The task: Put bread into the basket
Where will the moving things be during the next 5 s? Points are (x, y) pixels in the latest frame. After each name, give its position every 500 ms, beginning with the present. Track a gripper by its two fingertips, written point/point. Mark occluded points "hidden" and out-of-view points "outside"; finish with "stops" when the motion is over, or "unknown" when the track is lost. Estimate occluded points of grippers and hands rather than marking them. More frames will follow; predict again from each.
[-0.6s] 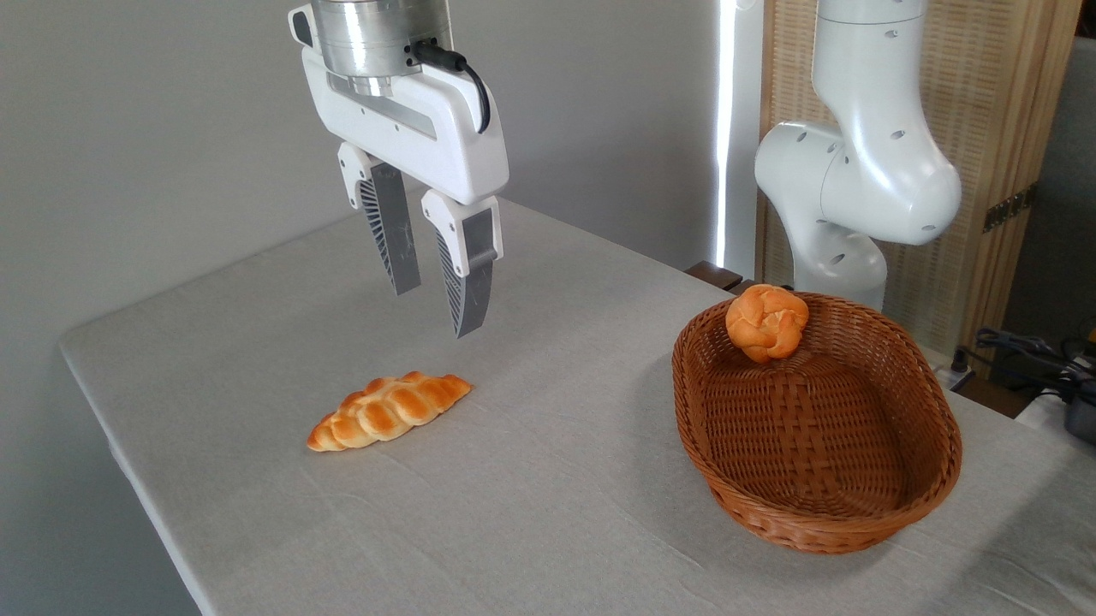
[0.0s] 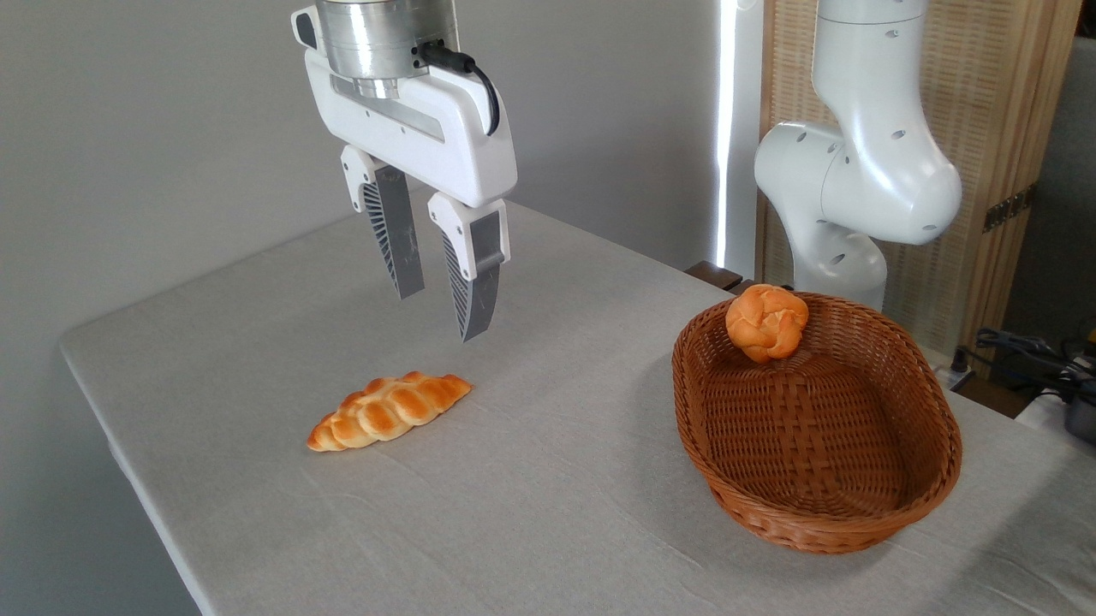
long braided bread: (389, 411) (389, 411) (389, 411) (389, 411) (389, 411) (389, 411) (367, 404) (545, 323) (715, 311) (769, 340) (777, 361)
robot gripper: (411, 294)/(476, 337) (388, 311)/(438, 354) (371, 330)/(407, 372) (376, 357)/(404, 390) (381, 383)/(402, 408) (384, 395)/(401, 416) (363, 383)/(378, 402) (534, 303)/(553, 320) (702, 287)/(730, 304) (753, 314)/(788, 333) (755, 323)/(803, 351)

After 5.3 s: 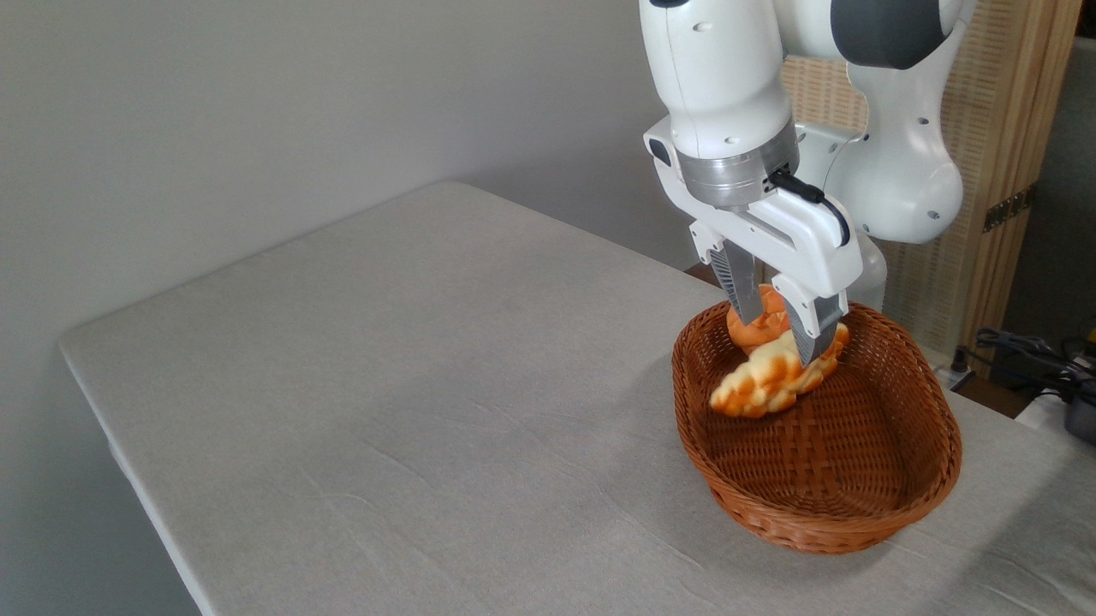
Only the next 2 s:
long braided bread: (779, 373) (820, 419) stops
robot gripper: (752, 320)/(815, 359) (654, 262)/(716, 311) (469, 280)/(526, 326) (404, 295)/(462, 338) (417, 304)/(477, 344)

